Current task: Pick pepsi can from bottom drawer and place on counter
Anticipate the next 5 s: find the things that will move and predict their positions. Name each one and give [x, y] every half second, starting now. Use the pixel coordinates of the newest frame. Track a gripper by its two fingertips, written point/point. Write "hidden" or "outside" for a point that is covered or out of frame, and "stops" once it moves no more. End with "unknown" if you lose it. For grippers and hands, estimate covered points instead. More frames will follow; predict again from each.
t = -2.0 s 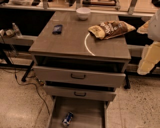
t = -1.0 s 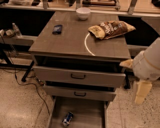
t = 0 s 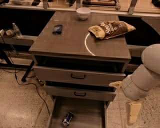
robot gripper: [109, 85]/[130, 124] [91, 87]/[108, 121] [78, 88]/[94, 117] [73, 92]/[89, 118] [70, 96]/[87, 120] [69, 100]/[87, 123] [68, 107]/[86, 126] [65, 107]/[83, 124] [66, 107]/[83, 124] [65, 107]/[81, 124] [63, 108]/[78, 125]

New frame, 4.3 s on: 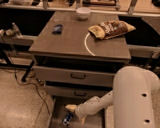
robot gripper: [66, 107]/[82, 124] [64, 108]/[79, 125] [62, 109]/[76, 126] [60, 110]/[73, 127] [56, 111]/[70, 127] [57, 111]/[71, 127] [57, 111]/[72, 126] [58, 110]/[72, 126] [60, 111]/[73, 126] [60, 110]/[73, 126] [60, 111]/[72, 125]

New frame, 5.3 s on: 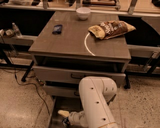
blue Pepsi can: [68, 119] [68, 119] [68, 119] [68, 119] [66, 118] [64, 117] [64, 116] [59, 116] stops
robot gripper: [58, 112]/[71, 125] [58, 111]/[71, 124] [59, 111]/[72, 124] [61, 111]/[72, 123] [62, 114]/[70, 122] [65, 117]/[68, 121] [67, 118]/[68, 120] [67, 118]/[69, 119] [65, 118]/[70, 120] [60, 116]/[73, 121] [58, 115]/[73, 120]

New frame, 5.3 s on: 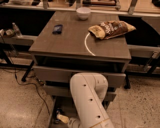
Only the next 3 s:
robot gripper: [57, 116]/[72, 120] [54, 118]/[70, 120] [52, 119]/[68, 120] [52, 121]/[67, 115] [52, 123]/[66, 112] [54, 125]/[69, 114] [59, 127]/[74, 121]

